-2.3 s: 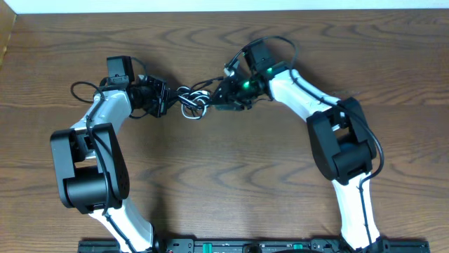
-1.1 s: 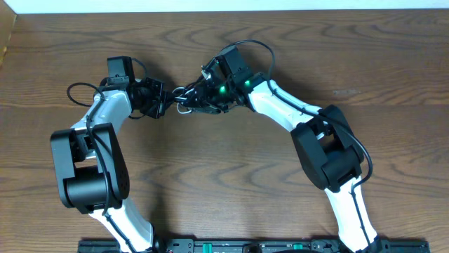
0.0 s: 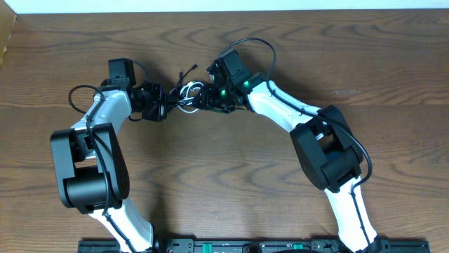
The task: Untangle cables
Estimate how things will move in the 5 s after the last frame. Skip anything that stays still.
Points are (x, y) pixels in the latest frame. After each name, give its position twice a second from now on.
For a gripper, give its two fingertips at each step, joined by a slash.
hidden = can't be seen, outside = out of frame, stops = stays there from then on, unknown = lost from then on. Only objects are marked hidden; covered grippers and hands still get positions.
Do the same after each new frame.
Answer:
black cable: (185, 92) (183, 89) (182, 87) (184, 88) (186, 91) (193, 96) (208, 100) (231, 113) (232, 124) (232, 124) (220, 112)
white cable: (189, 97) (189, 89) (187, 87) (188, 89) (192, 93) (199, 100) (217, 104) (238, 114) (237, 125) (235, 123) (224, 112)
robot's left gripper: (176, 102)/(176, 101) (181, 103)/(181, 102) (181, 103)/(181, 102) (181, 103)/(181, 101) (172, 100)/(172, 99) (171, 97)/(171, 96) (176, 86)/(176, 85) (178, 82)/(181, 79) (189, 93)/(196, 87) (208, 128)/(215, 126) (198, 108)/(199, 108)
robot's right gripper: (194, 104)/(203, 106) (190, 93)/(200, 94) (188, 89)/(199, 88) (191, 88)/(191, 88) (208, 100)/(208, 100) (220, 109)/(220, 109) (233, 106)/(233, 106) (258, 115)/(258, 115) (256, 126)/(256, 126) (255, 123)/(255, 123) (240, 116)/(240, 116)

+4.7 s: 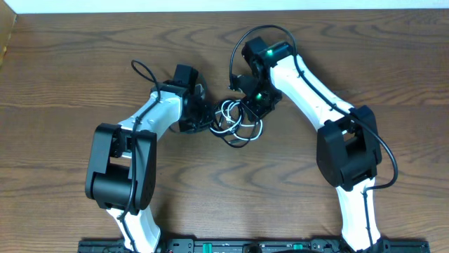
black cable: (232, 123) (211, 105) (196, 102) (194, 102) (193, 103) (196, 102) (197, 100) (197, 100) (197, 101) (200, 101) (201, 103)
white cable: (234, 121) (217, 105) (201, 103) (202, 103) (202, 105) (202, 106) (203, 106) (203, 107) (202, 104) (203, 101) (207, 102)
robot's left gripper: (210, 125)/(212, 125) (188, 95)/(189, 94) (176, 89)/(177, 88) (172, 93)/(182, 87) (177, 97)/(189, 91) (183, 97)/(187, 95) (183, 94)/(184, 94) (183, 94)/(184, 93) (181, 93)/(182, 93) (172, 94)/(173, 93) (173, 94)/(173, 93)
robot's right gripper: (251, 119)/(251, 119) (233, 114)/(233, 114) (217, 125)/(222, 122) (215, 111)/(219, 109) (199, 117)/(199, 117) (207, 128)/(207, 128) (216, 131)/(217, 131) (204, 113)/(204, 113) (206, 134)/(206, 134) (231, 125)/(233, 124) (228, 94)/(236, 92)

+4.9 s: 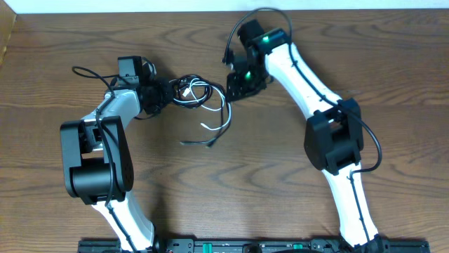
white cable: (206, 101) (209, 105) (208, 106) (207, 108) (207, 109) (207, 108) (206, 108) (204, 108) (205, 108) stops
robot's left gripper: (173, 94)/(173, 93) (184, 92)/(184, 92) (191, 86)/(191, 86) (192, 86)/(192, 86) (193, 86)/(193, 86) (196, 87)/(196, 87) (193, 87)/(194, 87) (180, 91)/(193, 86) (177, 97)/(185, 93) (193, 101)/(196, 100) (188, 98)/(190, 97)
robot's right gripper: (228, 99)/(234, 97) (222, 93)/(234, 88) (223, 79)/(232, 79) (212, 90)/(219, 90) (204, 94)/(211, 93) (205, 93)/(211, 93) (204, 90)/(204, 90) (205, 87)/(206, 87) (213, 90)/(227, 88) (227, 92)/(240, 91) (221, 102)/(221, 102)

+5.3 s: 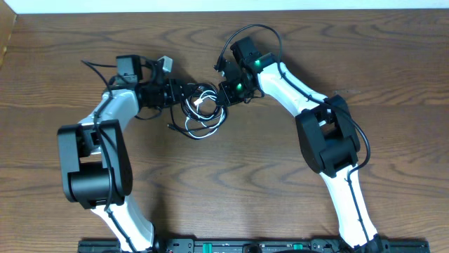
robot's left gripper: (187, 92)/(193, 90) (188, 98)/(200, 95) (191, 101)/(201, 100) (191, 101)/(199, 100) (192, 101)/(201, 101) (188, 101)/(197, 100) (194, 101)/(195, 101) (188, 95)/(188, 94) (196, 98)/(197, 98) stops
robot's right gripper: (218, 102)/(218, 102) (220, 104)/(221, 103) (219, 101)/(225, 98) (213, 104)/(218, 97) (214, 102)/(228, 87) (218, 98)/(232, 84) (228, 90)/(238, 83) (223, 90)/(228, 85) (217, 97)/(222, 92) (215, 106)/(222, 97) (214, 107)/(223, 96)

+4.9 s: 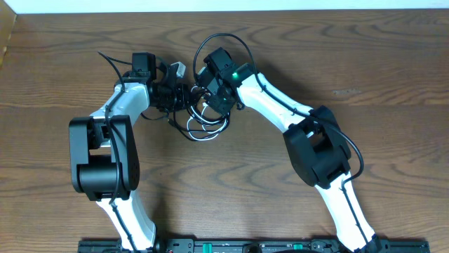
black cable: (204, 115) (201, 115) (206, 109) (202, 105) stops
white cable: (208, 116) (206, 119) (208, 111) (205, 108) stops
robot's left gripper: (196, 100)/(197, 99) (191, 100)/(192, 100) (187, 101)/(188, 100) (183, 100)/(184, 100) (172, 96)/(173, 95) (170, 97)/(184, 91) (207, 88)/(212, 88) (197, 91)/(210, 86) (202, 90)/(203, 89) (170, 102)/(171, 101) (162, 103)/(167, 100)
robot's right gripper: (214, 107)/(223, 95) (215, 106)/(215, 106) (222, 98)/(222, 98) (238, 104)/(242, 102) (239, 99)/(254, 91) (241, 94)/(244, 93) (267, 85)/(267, 85) (257, 88)/(260, 88) (245, 91)/(246, 91) (216, 87)/(219, 86) (191, 98)/(200, 95)

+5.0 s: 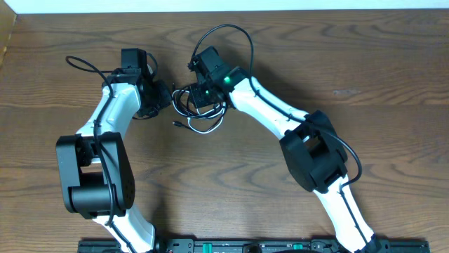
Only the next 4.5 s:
black cable: (200, 105) (199, 105) (198, 110) (181, 123) (179, 127) (180, 127) (180, 127) (182, 125) (191, 112) (211, 81)
white cable: (201, 108) (200, 108) (199, 113) (185, 126) (183, 130) (184, 130) (183, 130) (183, 128) (190, 114) (207, 83)
robot's left gripper: (162, 103)/(167, 100) (161, 103)/(168, 100) (161, 103)/(168, 100) (162, 104)/(168, 100) (180, 110)/(186, 106) (185, 118)/(192, 114) (190, 120)/(197, 115) (194, 121)/(195, 120) (191, 99)/(192, 98) (205, 49)/(206, 49)
robot's right gripper: (191, 98)/(200, 95) (195, 88)/(206, 86) (217, 99)/(223, 98) (200, 115)/(200, 115) (223, 103)/(223, 103) (224, 102)/(231, 100) (225, 102)/(231, 101) (227, 102)/(231, 101) (224, 103)/(225, 102) (230, 91)/(234, 91)

